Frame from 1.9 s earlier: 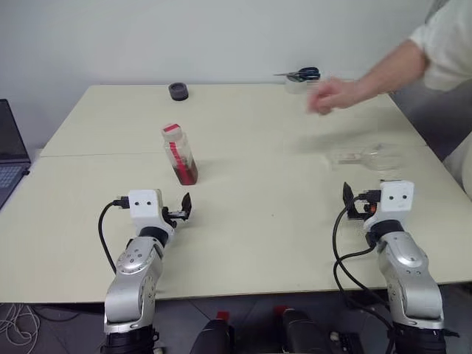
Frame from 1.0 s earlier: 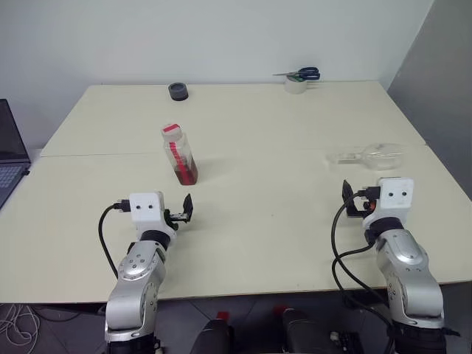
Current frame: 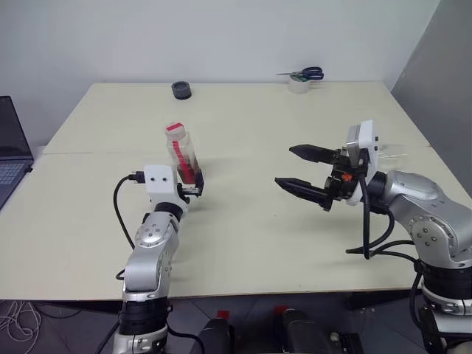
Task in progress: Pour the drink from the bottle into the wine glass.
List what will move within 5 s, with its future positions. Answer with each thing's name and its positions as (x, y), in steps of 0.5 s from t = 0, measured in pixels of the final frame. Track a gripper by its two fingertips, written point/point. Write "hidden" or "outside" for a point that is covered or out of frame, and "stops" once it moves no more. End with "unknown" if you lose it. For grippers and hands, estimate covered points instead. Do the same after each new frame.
clear drink bottle with red tape: (182, 154) (184, 153) (184, 153) (184, 153) (184, 153) (203, 158) (227, 165) (251, 175) (254, 167) stops
white bottle cap with red tape: (175, 131) (178, 130) (178, 130) (178, 130) (178, 130) (199, 133) (225, 138) (251, 148) (256, 140) stops
left gripper: (164, 170)/(201, 168) (167, 160)/(198, 160) (169, 153)/(201, 153) (169, 142)/(203, 141) (171, 136)/(205, 134) (195, 138)/(224, 141) (224, 143)/(248, 149) (254, 153)/(274, 164) (257, 151)/(275, 162) (257, 148)/(276, 160) (258, 147)/(277, 158)
right gripper: (274, 179)/(289, 149) (276, 181)/(291, 151) (275, 175)/(291, 146) (273, 172)/(291, 144) (278, 177)/(295, 149) (273, 166)/(292, 140) (265, 151)/(287, 127) (255, 145)/(277, 122) (244, 141)/(268, 119) (237, 142)/(262, 123) (239, 139)/(259, 125)

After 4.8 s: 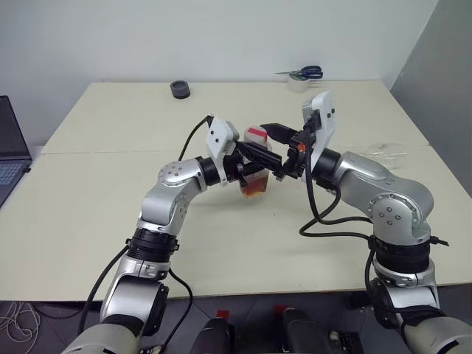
clear drink bottle with red tape: (254, 164) (255, 164) (256, 163) (257, 162) (258, 161) (255, 165) (252, 168) (258, 168) (266, 164) (266, 167) (266, 175)
white bottle cap with red tape: (257, 136) (257, 136) (257, 136) (259, 134) (259, 133) (254, 132) (251, 133) (260, 137) (268, 133) (268, 136) (268, 143)
left gripper: (257, 148)/(276, 159) (259, 146)/(278, 157) (261, 145)/(280, 155) (262, 143)/(280, 155) (264, 143)/(281, 155) (269, 147)/(282, 162) (272, 150)/(283, 168) (273, 151)/(285, 167) (276, 148)/(290, 162) (279, 150)/(293, 165) (285, 158)/(296, 176)
right gripper: (235, 143)/(260, 126) (244, 133)/(257, 124) (247, 129)/(257, 122) (242, 134)/(258, 119) (239, 136)/(256, 118) (237, 135)/(245, 116) (246, 135)/(249, 115) (265, 139)/(283, 113) (246, 135)/(267, 112) (249, 137)/(260, 119) (263, 153)/(265, 127)

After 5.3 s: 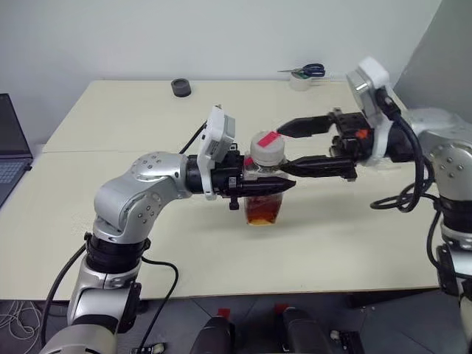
clear drink bottle with red tape: (265, 181) (261, 170) (264, 167) (263, 170) (264, 172) (255, 165) (245, 156) (234, 147) (201, 139) (161, 147) (140, 150)
white bottle cap with red tape: (268, 147) (263, 138) (266, 136) (265, 139) (255, 251) hidden hidden hidden (193, 87) (190, 80) (192, 80)
left gripper: (285, 164)/(296, 183) (275, 153)/(288, 169) (278, 151)/(291, 167) (277, 153)/(290, 168) (278, 153)/(292, 170) (266, 146)/(282, 160) (252, 136)/(270, 147) (237, 126)/(257, 134) (195, 119)/(220, 120) (149, 128)/(173, 127) (125, 131)/(148, 129)
right gripper: (279, 167)/(277, 131) (252, 152)/(267, 117) (242, 145)/(263, 113) (263, 151)/(285, 122) (276, 154)/(296, 126) (275, 151)/(295, 124) (273, 148)/(294, 121) (272, 145)/(292, 119) (267, 154)/(283, 125) (262, 156)/(275, 125) (258, 171)/(270, 137)

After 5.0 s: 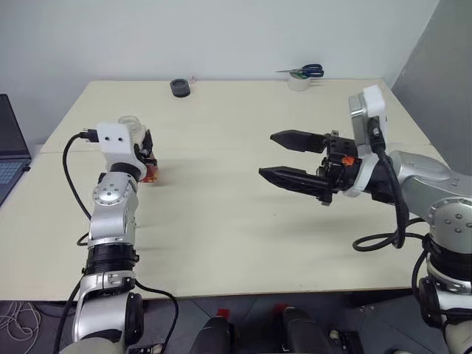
clear drink bottle with red tape: (140, 150) (144, 152) (148, 156) (149, 157) (149, 157) (149, 157) (147, 158) (145, 159) stops
clear wine glass: (371, 155) (371, 155) (371, 155) (370, 155) (369, 155) (369, 155) (367, 155) (364, 154) (364, 151) (366, 145) (339, 135)
left gripper: (125, 131)/(148, 129) (128, 132)/(153, 132) (129, 136)/(158, 135) (131, 150)/(166, 150) (136, 181)/(174, 182) (167, 201)/(202, 209) (240, 188)/(261, 215) (240, 183)/(260, 208) (237, 178)/(258, 203) (235, 176)/(257, 201) (232, 190)/(254, 215)
right gripper: (258, 171)/(270, 137) (259, 180)/(274, 143) (258, 180)/(273, 144) (257, 181)/(272, 144) (256, 183)/(274, 150) (282, 172)/(302, 155) (349, 156)/(355, 163) (348, 148)/(352, 159) (344, 140)/(349, 153) (344, 147)/(347, 151) (322, 155)/(327, 155)

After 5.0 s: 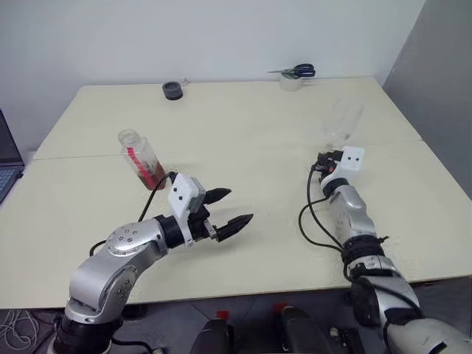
clear drink bottle with red tape: (142, 160) (143, 160) (142, 160) (142, 160) (142, 160) (143, 160) (144, 159) (149, 157) stops
white bottle cap with red tape: (184, 82) (184, 83) (184, 84) (184, 82) (184, 82) (185, 82) (186, 83) (191, 81) stops
clear wine glass: (339, 135) (328, 155) (309, 156) (249, 139) (239, 148) (240, 148) (242, 149) (247, 148) stops
left gripper: (232, 190)/(254, 215) (226, 203)/(249, 226) (214, 203)/(239, 223) (174, 196)/(208, 209) (161, 194)/(198, 205) (144, 193)/(182, 200) (127, 193)/(166, 195) (114, 182)/(154, 183) (119, 169)/(158, 170) (126, 158)/(162, 158) (135, 156)/(169, 156)
right gripper: (322, 155)/(327, 155) (313, 173)/(319, 173) (296, 173)/(304, 171) (244, 158)/(250, 156) (241, 168)/(248, 162) (266, 177)/(278, 160) (292, 185)/(307, 157) (281, 193)/(290, 158) (276, 192)/(285, 155) (275, 194)/(283, 155) (271, 191)/(280, 151)

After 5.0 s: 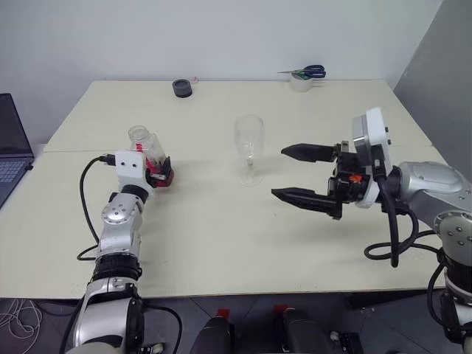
clear drink bottle with red tape: (151, 156) (149, 157) (179, 90) (198, 94) (204, 96) (206, 97) (206, 91) (205, 87) (204, 83) (204, 81) (209, 78)
left gripper: (135, 156)/(169, 156) (141, 156)/(162, 155) (173, 90)/(192, 97) (194, 83)/(208, 103) (204, 80)/(208, 101) (212, 81)/(210, 103) (213, 77)/(208, 98) (211, 73)/(203, 94) (211, 70)/(202, 91) (210, 67)/(201, 88) (215, 60)/(217, 83)
right gripper: (271, 191)/(280, 151) (271, 190)/(283, 152) (291, 164)/(313, 131) (283, 157)/(309, 128) (275, 159)/(301, 128) (271, 159)/(298, 128) stops

